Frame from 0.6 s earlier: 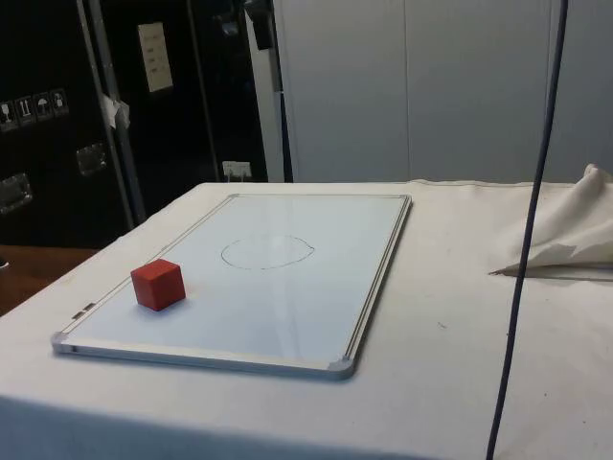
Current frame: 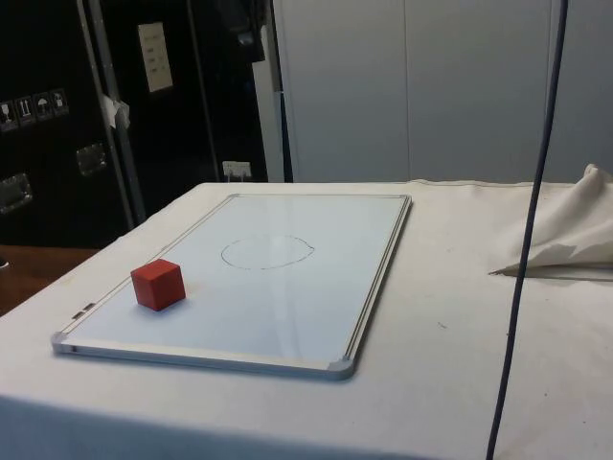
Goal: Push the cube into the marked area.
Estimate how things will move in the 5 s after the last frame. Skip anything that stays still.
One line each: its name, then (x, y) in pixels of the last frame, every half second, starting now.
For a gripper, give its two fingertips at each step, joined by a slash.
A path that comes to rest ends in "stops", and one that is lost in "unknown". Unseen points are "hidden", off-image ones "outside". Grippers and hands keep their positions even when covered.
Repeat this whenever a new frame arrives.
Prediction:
black robot gripper: (254, 61)/(257, 59) (227, 81)/(230, 79) (200, 102)/(204, 99) (173, 122)/(177, 119) (137, 159)/(141, 156) (102, 195)/(106, 192) (98, 230)/(102, 227) (93, 265)/(97, 262) (98, 286)/(102, 283) (111, 298)/(114, 296) (132, 292)/(137, 289)

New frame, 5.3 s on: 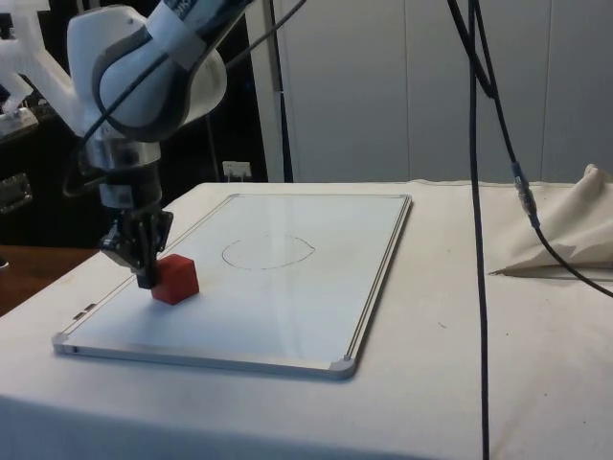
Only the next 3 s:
red cube: (173, 279) (197, 265) (218, 253) (234, 250) (250, 247) (259, 244) (261, 243)
black robot gripper: (146, 287)/(150, 284) (172, 274)/(176, 271) (193, 261)/(196, 258) (210, 262)/(214, 259) (227, 263)/(231, 260) (231, 250)/(235, 248) (224, 223)/(227, 221)

